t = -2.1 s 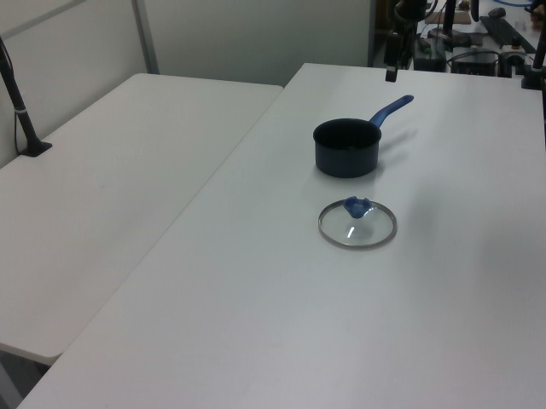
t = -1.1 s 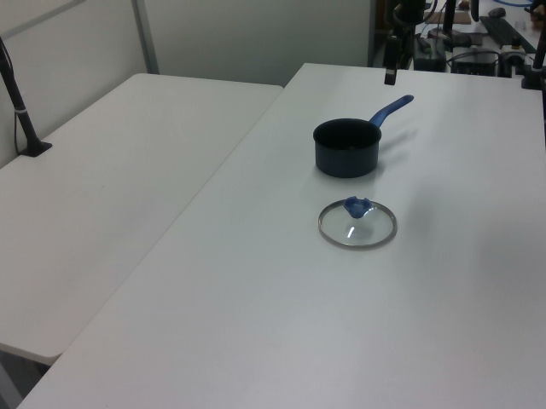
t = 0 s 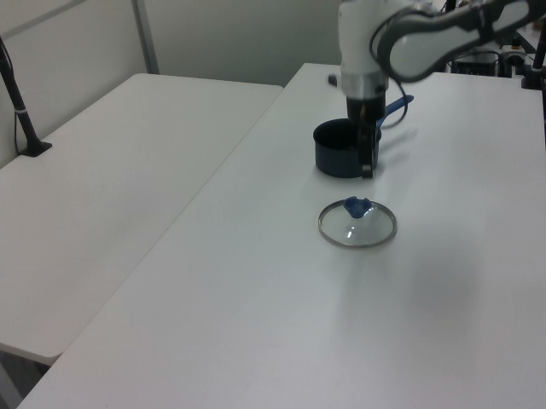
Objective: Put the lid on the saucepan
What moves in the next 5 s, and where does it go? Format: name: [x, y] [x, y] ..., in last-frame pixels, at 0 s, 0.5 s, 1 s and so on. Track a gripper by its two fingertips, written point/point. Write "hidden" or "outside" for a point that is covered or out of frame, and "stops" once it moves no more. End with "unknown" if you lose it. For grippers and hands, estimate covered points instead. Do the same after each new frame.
glass lid with blue knob: [357, 222] [357, 222] [357, 222] [357, 223] [356, 222] [355, 219] [356, 219] [359, 217] [363, 215] [366, 215] [365, 198]
gripper: [370, 157]/[368, 177] [364, 187]/[362, 210] [360, 199]/[357, 221] [360, 205]/[358, 224] [359, 207]/[358, 223] [355, 199]/[354, 217] [349, 197]/[348, 214] [352, 197]/[353, 213] [359, 194]/[362, 209] [360, 194]/[363, 209] [357, 181]/[360, 196]

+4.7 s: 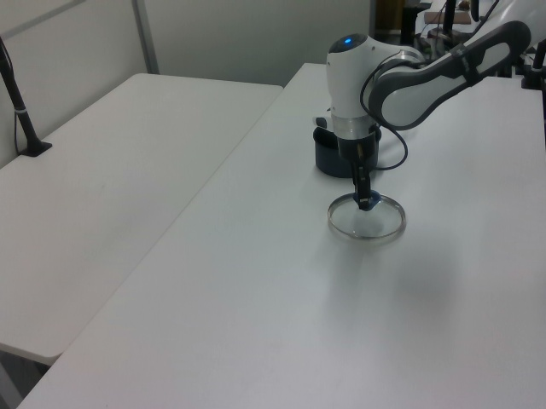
glass lid with blue knob: [367, 215] [365, 189] [362, 165] [359, 144] [353, 135] [350, 128] [344, 128] stops
gripper: [360, 194]/[363, 209] [357, 168]/[360, 183] [360, 143]/[360, 157] [358, 121]/[357, 134] [352, 112]/[349, 126] [352, 108]/[348, 120] [345, 107]/[339, 120] [342, 112]/[336, 125] [340, 112]/[335, 125] stops

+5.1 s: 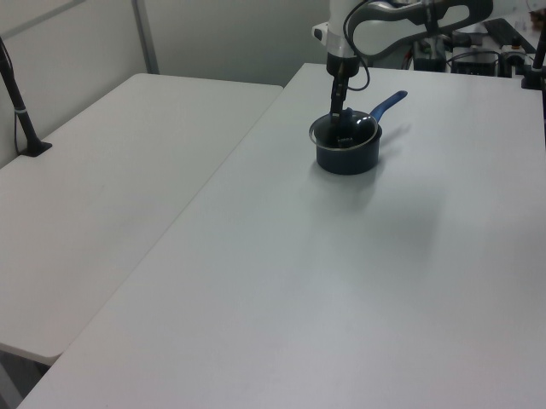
gripper: [338, 110]/[335, 123] [343, 100]/[341, 112] [345, 102]/[345, 114] [346, 107]/[346, 119] [345, 108]/[346, 120] [346, 107]/[347, 124] [346, 106]/[347, 124] [341, 100]/[342, 117] [341, 100]/[342, 117] [341, 112]/[341, 129] [341, 112]/[341, 128]

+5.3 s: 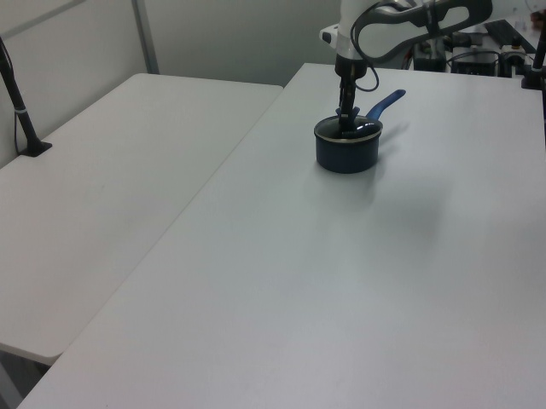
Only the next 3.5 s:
gripper: [343, 108]/[343, 124] [342, 106]/[342, 121] [344, 108]/[345, 124] [343, 108]/[345, 125] [344, 104]/[345, 125] [353, 90]/[346, 109] [380, 63]/[373, 81] [398, 64]/[389, 79]

